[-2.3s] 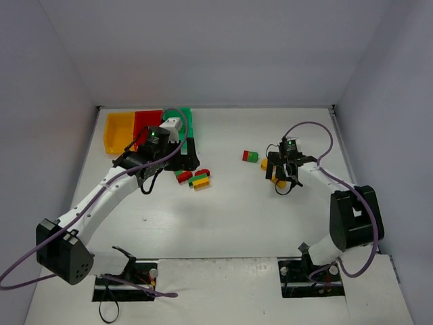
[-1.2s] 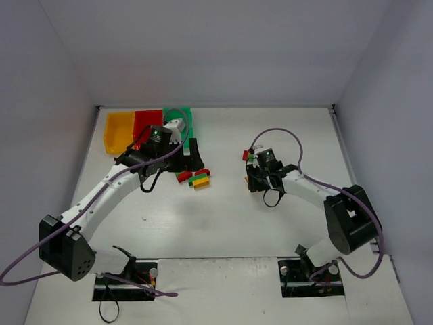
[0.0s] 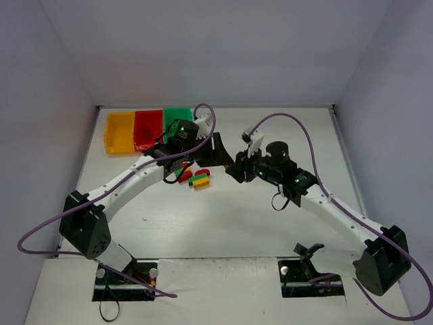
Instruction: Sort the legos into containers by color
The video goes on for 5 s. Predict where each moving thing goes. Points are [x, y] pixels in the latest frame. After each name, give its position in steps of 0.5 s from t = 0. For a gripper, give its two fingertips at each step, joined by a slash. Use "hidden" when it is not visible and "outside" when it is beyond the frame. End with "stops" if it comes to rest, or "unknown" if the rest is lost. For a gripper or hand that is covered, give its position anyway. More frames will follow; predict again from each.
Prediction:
yellow rectangular lego brick: [229, 166] [200, 154] [122, 126] [122, 134] [124, 139] hidden hidden hidden [124, 139] stops
yellow rounded lego brick: hidden hidden [267, 165] [267, 165] [267, 165] [267, 165] [268, 166] [231, 161] [221, 165] stops
left gripper: [233, 162]/[227, 165] [203, 149]/[198, 153] [125, 120]/[120, 125] [127, 118]/[116, 125] [137, 124]/[122, 132] [157, 142]/[143, 148] [166, 153]/[151, 158] [200, 149]/[184, 151] [225, 162]/[210, 162] [225, 164]/[211, 167] [223, 162]/[217, 165]
right gripper: [226, 171]/[233, 163] [237, 181]/[229, 167] [254, 174]/[267, 174] [256, 173]/[270, 173] [257, 170]/[271, 171] [256, 166]/[271, 167] [258, 169]/[269, 168] [224, 164]/[232, 158] [214, 173]/[224, 162] stops

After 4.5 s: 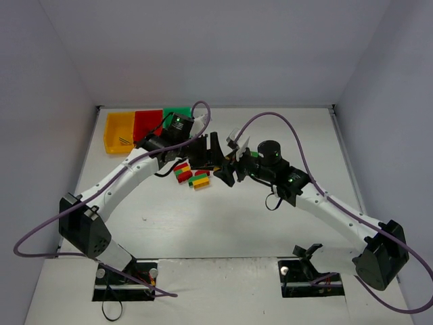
yellow rounded lego brick: [221, 165] [221, 164] [163, 139] [122, 127] hidden hidden [124, 135] hidden hidden [124, 135] [124, 135]
green square lego brick: [193, 181] [193, 181] [193, 181] [193, 181] [193, 181] [193, 181] hidden hidden [200, 186] [202, 189] [204, 189]
green square lego brick: [202, 177] [202, 177] [202, 177] [202, 177] hidden hidden hidden hidden hidden [209, 179] [211, 179]
long yellow lego brick: [202, 183] [202, 183] [202, 183] [202, 183] [202, 183] [202, 183] [202, 183] hidden hidden [212, 183] [215, 183]
left gripper: [225, 165]/[211, 167] [225, 163]/[218, 166] [169, 137]/[162, 140] [129, 124]/[121, 128] [132, 132]/[121, 138] [138, 141]/[123, 149] [143, 159]/[129, 165] [153, 164]/[138, 169] [173, 165]/[158, 169] [202, 165]/[186, 169] [213, 166]/[199, 170]
right gripper: [214, 173]/[225, 162] [214, 172]/[225, 162] [232, 179]/[225, 164] [230, 182]/[225, 169] [210, 187]/[214, 177] [189, 191]/[203, 186] [189, 194]/[202, 189] [192, 194]/[202, 189] [197, 187]/[206, 181] [203, 191]/[213, 182] [207, 194]/[218, 184]

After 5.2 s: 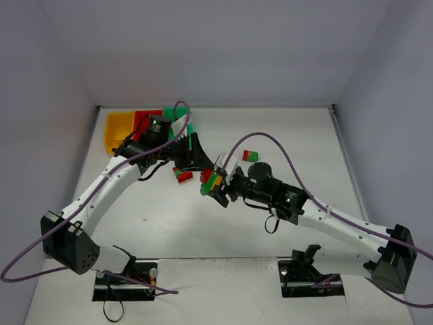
red rounded lego brick: [206, 175] [209, 174] [203, 166] [184, 152] hidden hidden hidden hidden hidden hidden hidden
green square lego brick: [205, 189] [207, 188] [211, 189] [213, 191] [213, 184] [212, 177] [211, 173] [210, 174] [209, 172] [202, 157] [194, 142]
green square lego brick: [212, 179] [215, 177] [217, 178] [219, 181] [219, 174] [219, 168] [218, 162] [218, 162] [218, 163] [222, 164] [226, 166]
long yellow lego brick: [216, 183] [219, 182] [221, 183] [223, 184] [222, 178] [222, 171] [221, 167] [221, 168] [222, 168] [224, 170] [227, 172]
left gripper: [214, 167]/[202, 170] [217, 166]/[209, 169] [210, 158]/[204, 162] [191, 145]/[184, 149] [182, 137]/[172, 141] [175, 130]/[161, 134] [200, 148]/[184, 151] [213, 166]/[200, 169] [215, 168]/[207, 171] [206, 154]/[199, 157] [197, 141]/[191, 143]
right gripper: [208, 194]/[219, 183] [211, 194]/[222, 183] [214, 195]/[224, 184] [216, 196]/[226, 185] [215, 190]/[225, 179] [214, 183]/[224, 172] [212, 178]/[223, 167] [212, 179]/[225, 169] [213, 180]/[225, 169] [216, 181]/[228, 170] [219, 182]/[230, 172]

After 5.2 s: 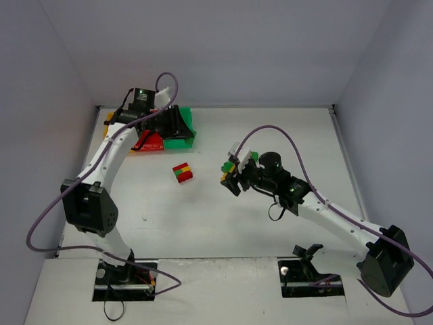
green square lego brick: [191, 137] [177, 133] hidden hidden hidden hidden hidden [175, 133] [175, 133] hidden hidden
green square lego brick: [227, 167] [223, 163] [218, 161] [216, 162] [217, 163] [213, 164] [194, 140] [183, 130] [182, 129] hidden [183, 130]
long yellow lego brick: [228, 173] [225, 169] [220, 167] [220, 168] [221, 169] [221, 172] [228, 179] [226, 177] [222, 170] [218, 167] [216, 168]
left gripper: [194, 135]/[188, 138] [186, 125]/[172, 127] [203, 132]/[188, 133] [217, 156]/[202, 158] [222, 161]/[212, 164] [220, 161]/[213, 165] [201, 139]/[195, 141] [188, 127]/[176, 129] [190, 123]/[175, 126] [211, 147]/[195, 149] [222, 166]/[207, 167]
right gripper: [221, 182]/[231, 173] [217, 178]/[228, 169] [213, 177]/[223, 167] [213, 179]/[224, 168] [213, 180]/[225, 169] [214, 183]/[226, 173] [221, 189]/[231, 179] [219, 186]/[229, 176] [215, 180]/[226, 170] [211, 178]/[222, 167] [210, 179]/[222, 168]

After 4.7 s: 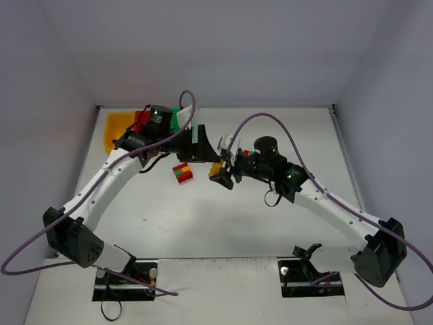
long yellow lego brick: [216, 167] [216, 168] [217, 167] [175, 150] [125, 135] [123, 134] [123, 135] hidden [123, 135] stops
red square lego brick: [246, 156] [246, 156] [246, 156] hidden hidden hidden [246, 156] [246, 156] [246, 156] [229, 164] [201, 162]
bright green square lego brick: [250, 156] [250, 156] [250, 156] hidden hidden [250, 156] [250, 156] [250, 156] hidden [228, 168] [207, 162]
green square lego brick: [255, 157] [255, 157] [255, 157] hidden hidden [255, 157] [255, 157] hidden hidden hidden [212, 164]
left gripper: [221, 160]/[205, 162] [223, 168]/[208, 170] [223, 168]/[215, 171] [181, 151]/[174, 153] [131, 131]/[122, 135] [129, 125]/[114, 131] [138, 123]/[123, 128] [168, 136]/[152, 140] [180, 158]/[165, 161] [186, 162]/[171, 165] [200, 157]/[184, 162]
right gripper: [210, 178]/[221, 167] [210, 179]/[222, 168] [210, 177]/[223, 167] [214, 168]/[228, 182] [226, 163]/[235, 176] [247, 167]/[261, 163] [260, 158]/[270, 151] [258, 163]/[251, 149] [252, 162]/[249, 150] [234, 171]/[232, 158] [207, 170]/[212, 158]

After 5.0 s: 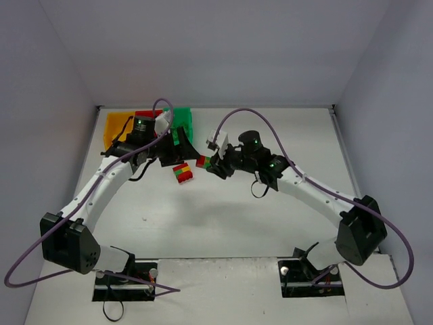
red square lego brick: [201, 162] [202, 161] [203, 158] [204, 157] [174, 139] hidden hidden hidden hidden hidden hidden
bright green square lego brick: [207, 162] [209, 162] [210, 159] [217, 162] [223, 162] [226, 163] [223, 157] [221, 159] [219, 160] [218, 161] [204, 149]
green square lego brick: [212, 164] [214, 163] [216, 161] [222, 163] [227, 163] [230, 164] [228, 158] [226, 160] [225, 161] [224, 162] [228, 173]
left gripper: [200, 157]/[184, 162] [204, 156]/[191, 162] [207, 157]/[200, 161] [208, 156]/[202, 159] [178, 138]/[172, 142] [159, 124]/[146, 129] [179, 130]/[164, 135] [217, 153]/[201, 155] [220, 156]/[210, 159] [223, 158]/[216, 161] [211, 146]/[205, 150]
right gripper: [207, 170]/[212, 158] [208, 170]/[214, 158] [208, 167]/[215, 156] [217, 169]/[224, 158] [223, 169]/[229, 158] [226, 170]/[231, 159] [223, 164]/[229, 153] [220, 167]/[227, 154] [219, 167]/[226, 155] [218, 168]/[225, 156] [224, 178]/[231, 167]

